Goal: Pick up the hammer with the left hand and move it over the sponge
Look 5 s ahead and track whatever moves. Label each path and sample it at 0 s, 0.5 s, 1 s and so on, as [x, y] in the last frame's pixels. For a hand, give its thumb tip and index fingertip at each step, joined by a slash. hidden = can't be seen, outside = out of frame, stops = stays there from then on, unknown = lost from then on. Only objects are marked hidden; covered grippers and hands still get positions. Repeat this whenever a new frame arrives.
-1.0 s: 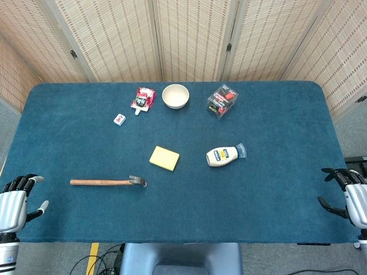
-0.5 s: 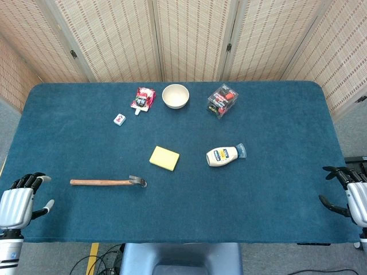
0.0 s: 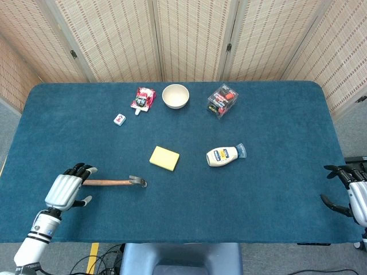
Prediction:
wooden-handled claw hammer: [110, 182] [110, 182] [110, 182] [110, 182] [110, 183] [108, 181] [107, 172] [114, 161] [122, 156] [122, 152] [121, 162]
left robot hand: [91, 197]/[97, 170] [114, 194]/[122, 170] [119, 194]/[126, 175] [116, 188]/[122, 178] [116, 187]/[122, 180] [115, 184]/[119, 175] [117, 174]/[122, 166] [123, 164]/[129, 157] [132, 160]/[139, 153] [132, 156]/[138, 150] [130, 167]/[136, 160]
right robot hand: [321, 195]/[324, 167] [323, 197]/[327, 168] [325, 198]/[329, 170] [323, 197]/[327, 169] [323, 197]/[327, 169] [325, 198]/[328, 170] [323, 198]/[327, 170] [324, 199]/[328, 171] stops

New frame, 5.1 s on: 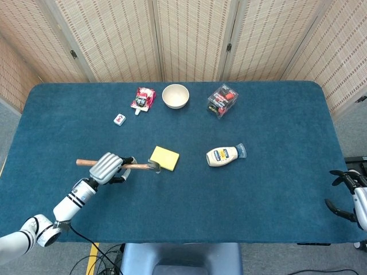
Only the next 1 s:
wooden-handled claw hammer: [120, 165] [124, 186] [124, 187]
left robot hand: [129, 170]/[136, 163] [127, 185]/[139, 158] [99, 182]/[102, 150]

